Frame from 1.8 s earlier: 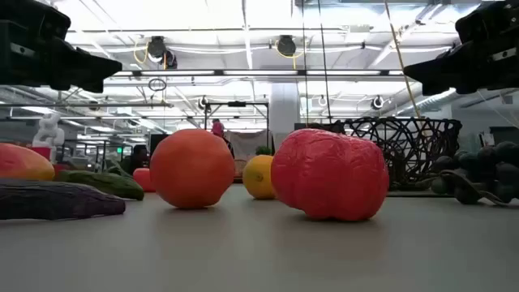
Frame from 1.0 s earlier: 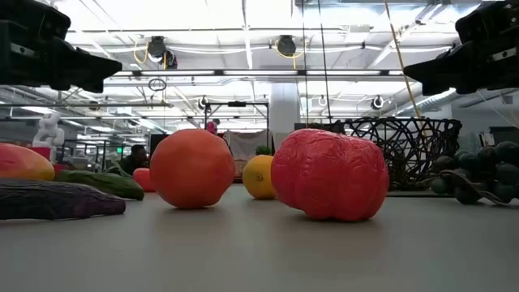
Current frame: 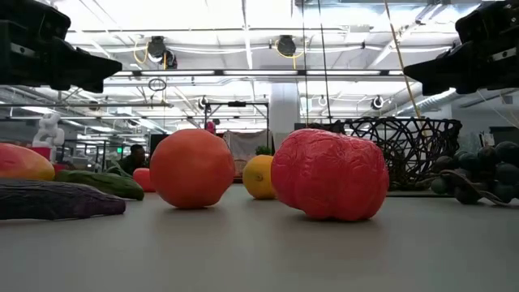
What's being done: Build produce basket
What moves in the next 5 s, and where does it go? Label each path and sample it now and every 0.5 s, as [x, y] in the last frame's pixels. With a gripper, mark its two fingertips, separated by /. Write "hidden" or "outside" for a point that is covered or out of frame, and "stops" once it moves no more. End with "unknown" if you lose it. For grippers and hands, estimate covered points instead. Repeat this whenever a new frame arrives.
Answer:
robot's left gripper: [120, 67]/[118, 67] [120, 67]/[118, 67] [120, 68]/[118, 67] [120, 67]/[118, 67] [120, 67]/[118, 67] [121, 58]/[118, 57] [119, 18]/[117, 16] outside outside outside outside
robot's right gripper: [405, 85]/[405, 85] [405, 85]/[405, 85] [405, 85]/[405, 85] [405, 85]/[405, 85] [405, 85]/[405, 85] [405, 85]/[405, 85] [405, 85]/[405, 85] [405, 85]/[405, 85] [405, 85]/[405, 85] [400, 80]/[400, 80] [398, 34]/[398, 34]

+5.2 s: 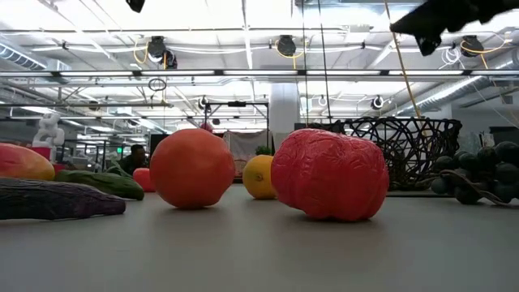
white and green leek: [156, 176] [156, 176] [156, 176] [156, 176] [156, 176] [156, 176] [156, 176] [156, 176] [156, 176] [156, 176] [172, 147]
robot's left gripper: outside [183, 27]/[183, 25] [171, 106]/[173, 105] [168, 143]/[181, 142] [154, 165]/[173, 166] [157, 173]/[172, 173] [153, 160]/[161, 160] [151, 160]/[159, 159] [156, 165]/[179, 160] [144, 184]/[172, 179] [170, 164]/[174, 164]
robot's right gripper: [389, 26]/[389, 26] [364, 41]/[364, 41] [356, 46]/[356, 46] [359, 57]/[359, 57] [364, 63]/[364, 63] [369, 58]/[369, 58] stops

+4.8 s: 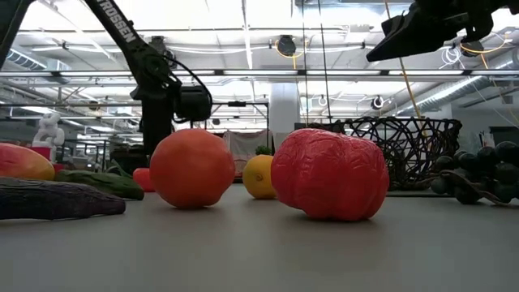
white and green leek: [156, 176] [197, 104] [229, 52] [246, 47] [266, 59] [273, 64] [297, 67] [331, 68] [340, 82] [343, 100] [346, 118]
robot's left gripper: [151, 183]/[166, 182] [202, 108]/[205, 107] [240, 31]/[243, 29] [262, 22]/[265, 19] [277, 36]/[280, 34] [276, 28]/[287, 15] [240, 8]/outside [227, 13]/outside stops
robot's right gripper: [368, 58]/[368, 58] [362, 51]/[362, 51] [339, 3]/[339, 9] [299, 9]/[306, 31] [272, 34]/[284, 53] [276, 39]/[280, 45] [290, 16]/[291, 18] [331, 25]/[332, 26] [336, 90]/[338, 91] [338, 104]/[341, 104] [338, 106]/[349, 107]

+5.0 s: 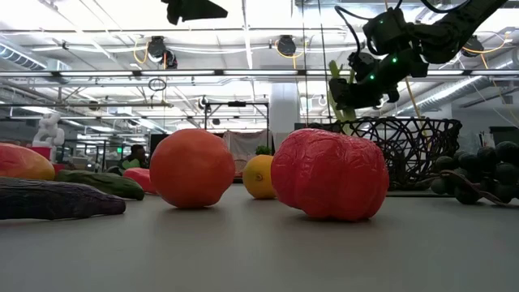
white and green leek: [346, 118] [339, 130] [334, 137] stops
robot's left gripper: [227, 13]/outside [227, 9]/outside [227, 13]/outside [228, 27]/[234, 6] [217, 61]/[218, 39] [180, 59]/[170, 34] [155, 133]/[143, 146] [159, 162]/[135, 177] [151, 179]/[135, 190] [167, 144]/[171, 146] [176, 145]/[203, 140]
robot's right gripper: [338, 106]/[349, 107] [338, 107]/[352, 106] [350, 87]/[361, 90] [356, 58]/[358, 71] [358, 24]/[355, 44] outside/[359, 17] outside/[358, 17] outside/[358, 17] outside/[355, 22] outside/[353, 23] [353, 1]/[350, 20]

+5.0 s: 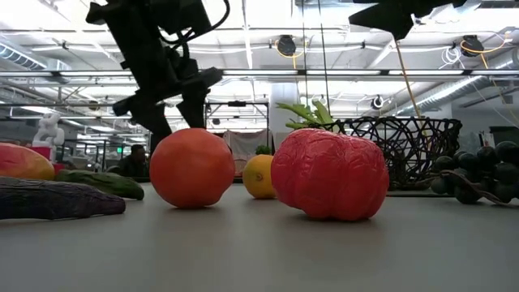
red carrot with green leaves: hidden hidden hidden hidden [193, 135] [230, 37] [238, 2] [262, 0] [270, 0] [272, 0] [289, 6]
robot's left gripper: [176, 145]/[203, 140] [173, 148]/[201, 142] [163, 164]/[192, 161] [165, 186]/[192, 185] [192, 171]/[208, 168] [251, 35]/[258, 23] outside outside outside outside outside
robot's right gripper: [353, 1]/[350, 20] [349, 13]/[351, 25] [350, 13]/[351, 26] [350, 16]/[352, 28] [350, 15]/[352, 28] outside/[336, 17] outside outside outside outside outside

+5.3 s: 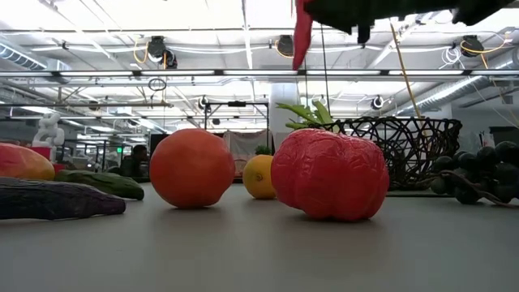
red carrot with green leaves: [304, 13] [317, 59] [311, 108] [316, 130] [319, 143] stops
robot's left gripper: outside outside [210, 10]/outside [211, 9]/outside [210, 9]/outside [208, 14]/outside [217, 36]/[218, 16] [215, 65]/[212, 47] [197, 19]/outside outside [178, 65]/[172, 44]
robot's right gripper: [307, 11]/[310, 19] [317, 63]/[324, 66] [313, 111]/[319, 112] [319, 130]/[325, 130] [317, 127]/[328, 127] [311, 62]/[318, 70] [313, 39]/[317, 53] outside/[331, 21] outside/[333, 20] outside/[332, 15] [321, 17]/[326, 27]

